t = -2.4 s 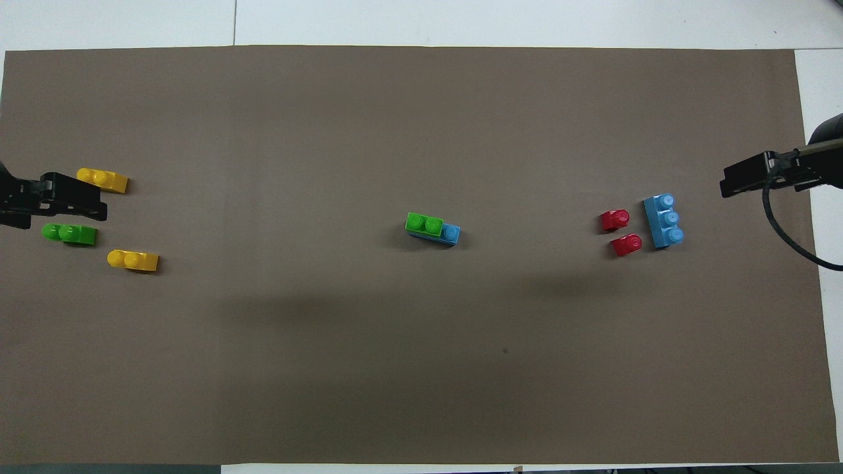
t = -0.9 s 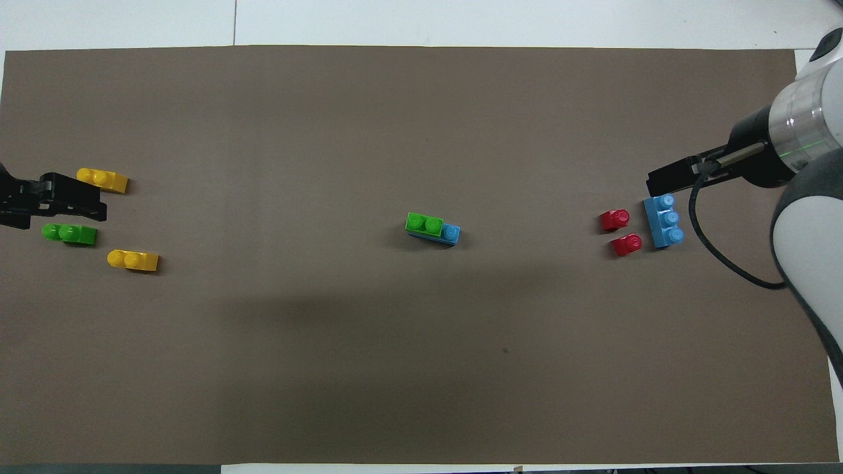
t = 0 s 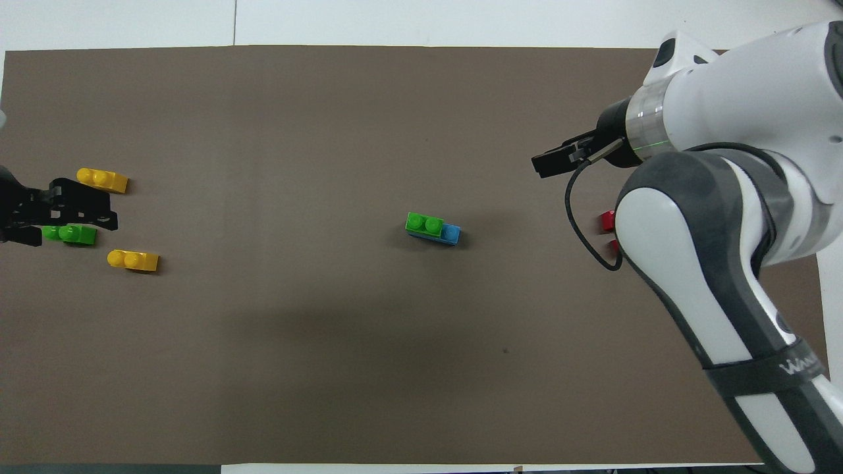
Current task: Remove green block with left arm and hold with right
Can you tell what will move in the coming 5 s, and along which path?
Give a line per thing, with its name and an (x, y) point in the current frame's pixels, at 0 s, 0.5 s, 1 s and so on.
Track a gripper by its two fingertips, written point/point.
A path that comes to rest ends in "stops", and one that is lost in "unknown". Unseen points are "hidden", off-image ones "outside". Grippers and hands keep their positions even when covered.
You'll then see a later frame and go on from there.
robot's left gripper: (108, 220)/(36, 236) (180, 211)/(117, 251) (252, 204)/(214, 263) (302, 209)/(283, 272) (345, 203)/(336, 263) (366, 197)/(360, 253) (383, 194)/(382, 249) (406, 199)/(407, 250) (408, 197)/(409, 246) stops
robot's right gripper: (585, 139)/(537, 163) (544, 152)/(509, 191) (514, 188)/(495, 235) (499, 212)/(482, 259) (476, 232)/(461, 275) (475, 231)/(459, 274) (473, 214)/(456, 257) (468, 198)/(450, 241) (460, 203)/(444, 245) (454, 199)/(438, 239) (446, 206)/(435, 232)

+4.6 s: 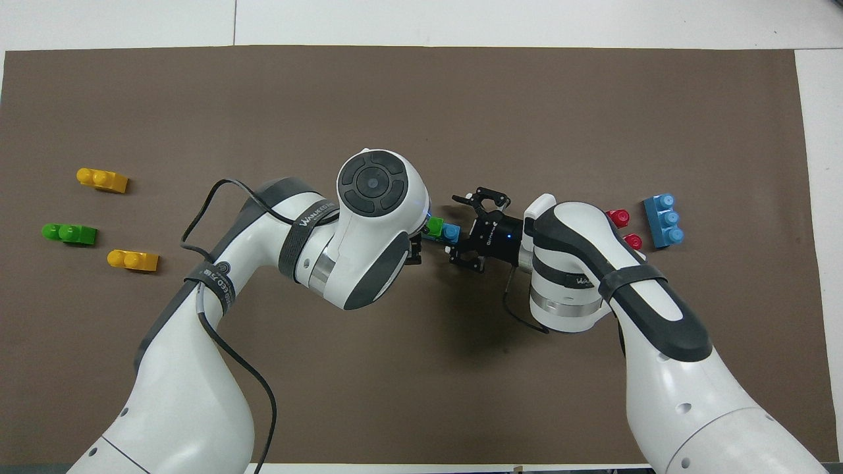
green block: (424, 225) (424, 218) (425, 212) (425, 212) hidden hidden hidden hidden (382, 203) (339, 205) hidden
long blue block: (433, 233) (433, 223) (430, 217) (429, 217) (429, 217) (429, 217) (427, 218) (425, 218) (425, 215) (424, 210) (420, 204)
robot's left gripper: (410, 193)/(414, 242) (410, 195)/(414, 243) (411, 193)/(416, 241) (415, 194)/(418, 242) (416, 193)/(420, 237) (416, 193)/(420, 238) (414, 191)/(418, 236) (414, 199)/(416, 222) (378, 195)/(379, 214) (341, 201)/(341, 220) (263, 186)/(261, 205)
robot's right gripper: (453, 200)/(438, 239) (444, 207)/(435, 231) (441, 211)/(434, 226) (440, 211)/(434, 227) (440, 211)/(434, 227) (440, 211)/(433, 227) (438, 211)/(431, 227) (435, 214)/(429, 230) (437, 212)/(430, 227) (435, 209)/(428, 224) (430, 201)/(423, 216)

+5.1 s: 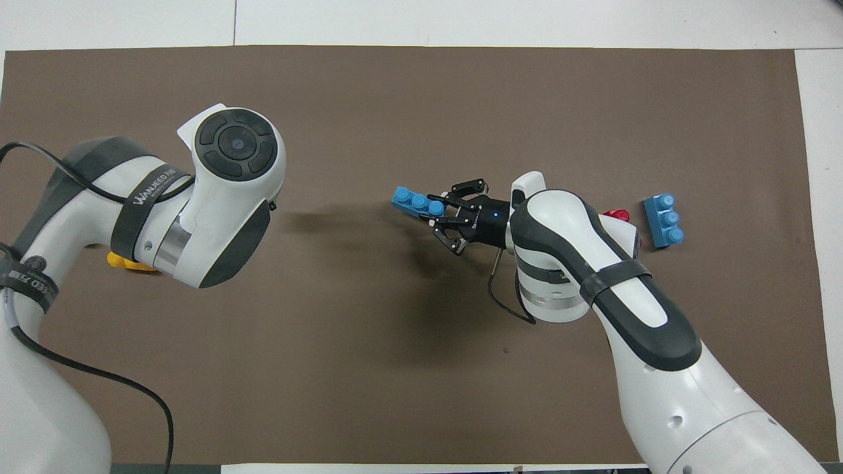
green block: hidden (207, 195) (167, 192) (156, 191) (161, 194) (166, 195) (166, 195) (166, 195) (166, 195) hidden hidden
long blue block: (419, 203) (427, 202) (474, 218) (538, 243) (587, 270) (642, 296) (648, 302) (654, 308) stops
robot's left gripper: (248, 183)/(246, 202) (198, 183)/(193, 201) (160, 181)/(152, 197) (150, 179)/(140, 195) (157, 184)/(146, 199) (162, 185)/(152, 199) (177, 184)/(159, 209) (172, 171)/(145, 210) (179, 175)/(156, 216) (194, 170)/(174, 216) (199, 159)/(181, 209)
robot's right gripper: (429, 199)/(423, 215) (437, 197)/(431, 213) (486, 213)/(480, 229) (546, 236)/(544, 253) (595, 260)/(594, 279) (650, 286)/(650, 304) (679, 300)/(681, 318) (667, 304)/(669, 322) (665, 302)/(667, 319) (668, 285)/(672, 332) (686, 262)/(690, 316)

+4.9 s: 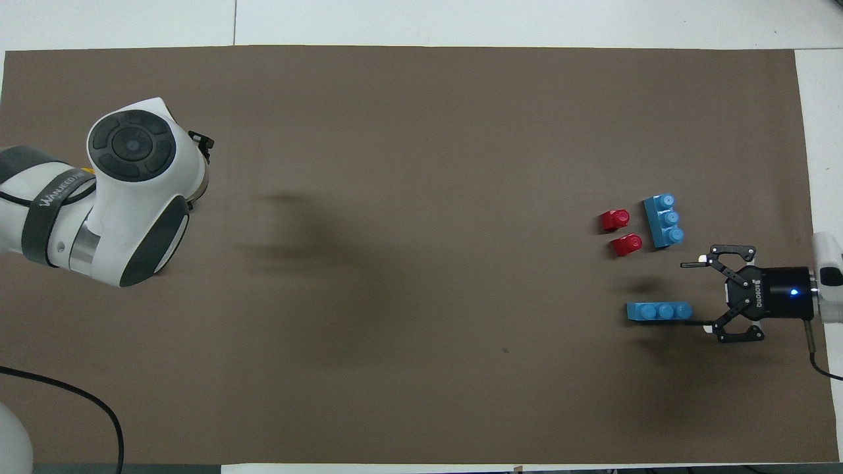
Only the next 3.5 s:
robot's left gripper: (198, 161)/(180, 210) (190, 150)/(162, 201) (166, 155)/(119, 202) (127, 180)/(63, 211) (106, 214)/(34, 228) (103, 222)/(28, 233) (95, 215)/(22, 229) (94, 210)/(25, 226)
robot's right gripper: (680, 267)/(684, 319) (681, 229)/(685, 286) (667, 201)/(643, 247) (690, 210)/(642, 235) (723, 220)/(663, 227) (737, 222)/(675, 228) (762, 190)/(696, 195) (778, 186)/(710, 189)

